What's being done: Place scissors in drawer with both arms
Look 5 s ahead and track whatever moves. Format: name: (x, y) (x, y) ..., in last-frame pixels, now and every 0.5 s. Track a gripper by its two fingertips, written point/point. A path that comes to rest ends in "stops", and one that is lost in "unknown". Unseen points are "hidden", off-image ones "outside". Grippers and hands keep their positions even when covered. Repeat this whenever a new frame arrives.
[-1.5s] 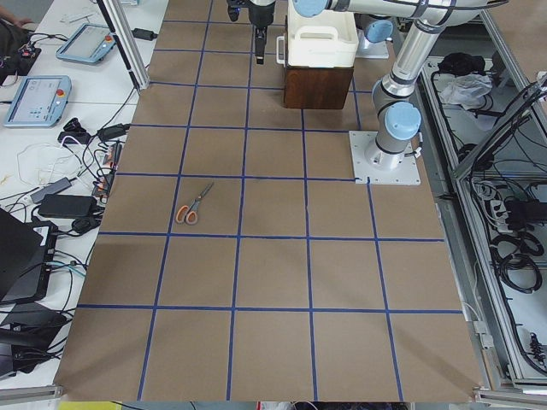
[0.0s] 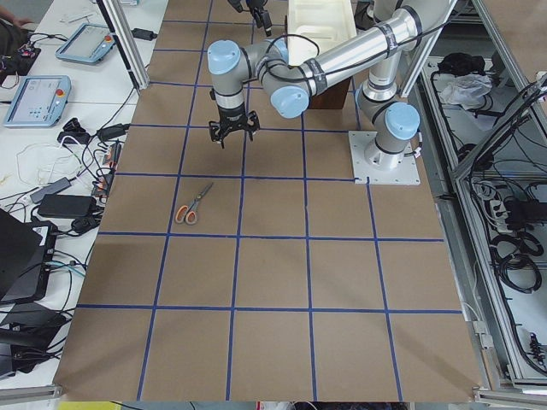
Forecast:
robot's left gripper: (225, 147)/(250, 139) (212, 169)/(235, 177) (198, 184)/(215, 197) (189, 193)/(206, 206) (188, 196)/(205, 208) (189, 198)/(205, 208) (192, 200)/(203, 208) (192, 201)/(204, 208) (193, 201)/(203, 208) (194, 201)/(200, 206) (194, 197)/(200, 201)
robot's right gripper: (270, 36)/(262, 28) (269, 47)/(252, 46) (274, 50)/(255, 52) (273, 50)/(254, 54) (277, 49)/(258, 55) (279, 48)/(259, 53) (280, 50)/(261, 55) (281, 52)/(262, 58) (282, 53)/(264, 59) (279, 56)/(267, 59) (276, 57)/(268, 59)

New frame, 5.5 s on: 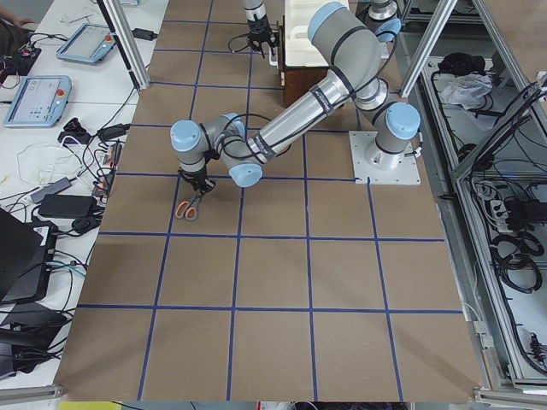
orange-handled scissors: (192, 202) (192, 202) (192, 202) (192, 202) (192, 202) (194, 194) (195, 185) (197, 176) (207, 145) (219, 110) (232, 89)
wooden drawer with white handle: (301, 56) (297, 56) (292, 56) (288, 56) (284, 56) (279, 56) (274, 56) (269, 56) stops
robot's left gripper: (197, 190)/(203, 193) (199, 188)/(206, 191) (188, 191)/(205, 200) (188, 196)/(204, 204) (190, 198)/(203, 204) (193, 199)/(201, 204) (192, 195)/(200, 199) (197, 173)/(206, 176) (205, 142)/(215, 144) (216, 109)/(226, 109) (229, 83)/(239, 81)
robot's right gripper: (274, 56)/(265, 59) (270, 56)/(262, 58) (265, 57)/(256, 59) (259, 58)/(250, 60) (256, 56)/(247, 58) (252, 57)/(244, 59) (246, 54)/(237, 55) (243, 54)/(234, 55) (240, 55)/(232, 56) stops

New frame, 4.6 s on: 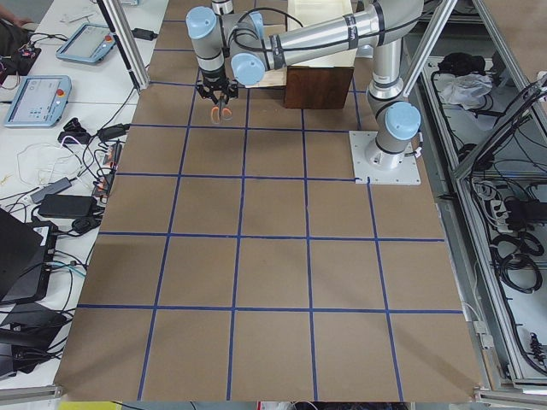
orange-handled scissors: (220, 107) (234, 87) (247, 68) (255, 56) (261, 51) (264, 55) (266, 59) stops
robot's left gripper: (217, 106)/(227, 106) (231, 80)/(240, 79) (242, 67)/(251, 65) (250, 55)/(259, 54) (255, 49)/(264, 48) (261, 54)/(270, 53) (260, 59)/(268, 58) (263, 60)/(271, 59) (252, 46)/(272, 44) (240, 44)/(260, 35) (247, 65)/(256, 48)
robot's right gripper: (238, 55)/(230, 56) (238, 53)/(229, 54) (239, 24)/(220, 22) outside outside outside stops

